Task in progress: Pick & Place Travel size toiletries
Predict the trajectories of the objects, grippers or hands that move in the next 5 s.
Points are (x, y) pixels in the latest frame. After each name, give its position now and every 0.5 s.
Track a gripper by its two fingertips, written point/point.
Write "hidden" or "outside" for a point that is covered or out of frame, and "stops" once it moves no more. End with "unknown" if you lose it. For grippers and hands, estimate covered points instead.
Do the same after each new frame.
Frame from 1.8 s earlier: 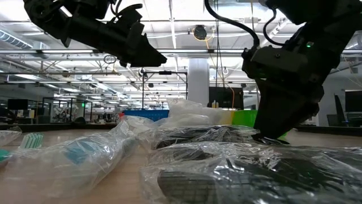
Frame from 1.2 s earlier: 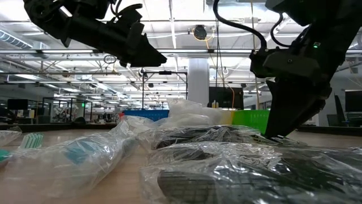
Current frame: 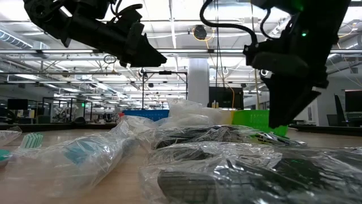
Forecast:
silver nail clipper: (286, 141) (287, 141) (288, 141) (321, 141) (322, 141) (319, 139) (305, 130) (262, 82) (209, 17) (199, 1) hidden
silver nail clipper: (271, 138) (271, 138) (271, 138) (279, 136) stops
robot's left gripper: (163, 64)/(168, 61) (163, 65)/(167, 62) (163, 65)/(167, 62) (163, 65)/(167, 62) (163, 65)/(167, 62) (163, 65)/(167, 62) (163, 65)/(167, 62) (166, 60)/(170, 54) (174, 12)/outside (192, 1)/outside outside
robot's right gripper: (274, 127)/(282, 126) (279, 132)/(287, 131) (274, 132)/(282, 132) (291, 150)/(299, 149) (335, 163)/(339, 159) (359, 167)/(360, 162) (345, 161)/(345, 160) (272, 85)/(272, 85) (211, 30)/(211, 31) (200, 10)/(200, 11) (201, 9)/(201, 10)

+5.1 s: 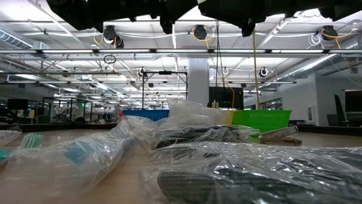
silver nail clipper: hidden (196, 2) (158, 68) (153, 97) hidden hidden hidden hidden hidden hidden hidden
robot's left gripper: outside outside (163, 68)/(164, 67) (154, 104)/(156, 104) (150, 106)/(156, 105) (153, 105)/(161, 105) (158, 104)/(166, 104) (163, 103)/(170, 103) (165, 103)/(173, 102) (173, 95)/(181, 92) (182, 84)/(189, 79)
robot's right gripper: (201, 10)/(201, 10) (203, 26)/(205, 31) (222, 22)/(227, 31) (224, 26)/(228, 35) (224, 28)/(229, 36) (224, 29)/(229, 37) (224, 29)/(229, 37) (224, 29)/(229, 37) (227, 19)/(226, 34) (241, 38)/(241, 54) (272, 130)/(278, 129)

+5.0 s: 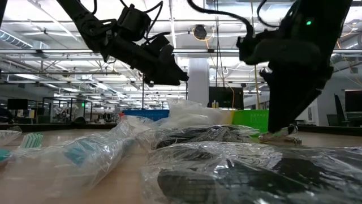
silver nail clipper: (279, 136) (280, 138) (281, 138) (270, 114) (243, 61) (216, 9) (219, 2) (212, 1) (210, 2) (196, 18) (162, 60)
robot's left gripper: (182, 84)/(189, 79) (183, 81)/(190, 76) (184, 81)/(191, 74) (189, 78)/(194, 69) (206, 21)/(204, 4) outside outside outside outside outside (167, 59)/(168, 59)
robot's right gripper: (272, 130)/(278, 129) (285, 151)/(294, 149) (290, 154)/(292, 154) (260, 94)/(260, 94) (235, 22)/(236, 22) (215, 10)/(215, 10) (217, 4)/(217, 5) (210, 2)/(210, 2) (209, 4)/(209, 5) (210, 15)/(213, 17) (234, 7)/(241, 16)

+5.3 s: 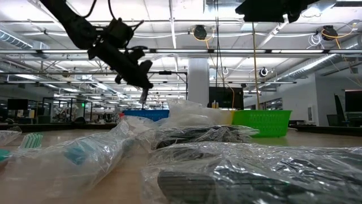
robot's right gripper: (237, 13)/(243, 20) (237, 14)/(243, 20) (237, 14)/(243, 21) (237, 13)/(243, 21) (237, 14)/(243, 21) (237, 14)/(243, 21) (237, 14)/(243, 21) outside/(238, 6) outside/(330, 96) outside/(360, 164) outside

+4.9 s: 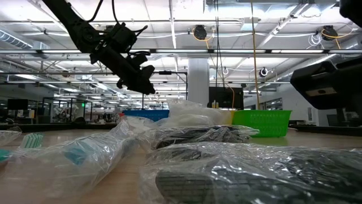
silver nail clipper: hidden hidden hidden hidden (227, 25) (229, 14) (233, 8) (232, 9) (232, 9) (231, 12) (168, 56)
black comb in clear wrapper: (259, 182) (244, 184) stops
robot's left gripper: (151, 93)/(155, 93) (151, 93)/(155, 93) (152, 92)/(156, 91) (161, 88)/(166, 84) (190, 49)/(190, 43) (208, 4)/outside (229, 7)/outside (229, 2)/outside outside outside (173, 46)/(174, 46)
robot's right gripper: outside outside (281, 34)/(278, 37) (221, 32)/(222, 34) (229, 31)/(229, 33) (230, 21)/(229, 23) (233, 11)/(233, 13) (233, 11)/(233, 14) (233, 12)/(233, 14) (233, 12)/(232, 18) (232, 15)/(230, 32)

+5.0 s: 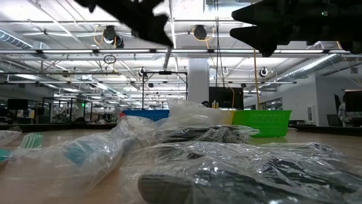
silver nail clipper: (168, 56) (141, 101) hidden hidden hidden hidden hidden hidden hidden hidden hidden
black comb in clear wrapper: (244, 184) (244, 184) (244, 184) (244, 184) (244, 184) (244, 184) (242, 184) (233, 188) stops
robot's left gripper: (173, 46)/(174, 46) (146, 93)/(147, 93) (141, 95)/(146, 96) (156, 74)/(163, 73) (174, 33)/(176, 27) (175, 27)/(177, 17) (175, 29)/(176, 19) (174, 29)/(176, 19) (174, 30)/(176, 20) stops
robot's right gripper: (232, 15)/(230, 32) (232, 16)/(230, 32) (232, 16)/(230, 31) (233, 20)/(231, 34) (227, 14)/(224, 24) (243, 56)/(228, 75) (279, 110)/(268, 121) (324, 173)/(310, 164) (344, 166)/(322, 154) outside/(345, 159) (355, 167)/(342, 163)

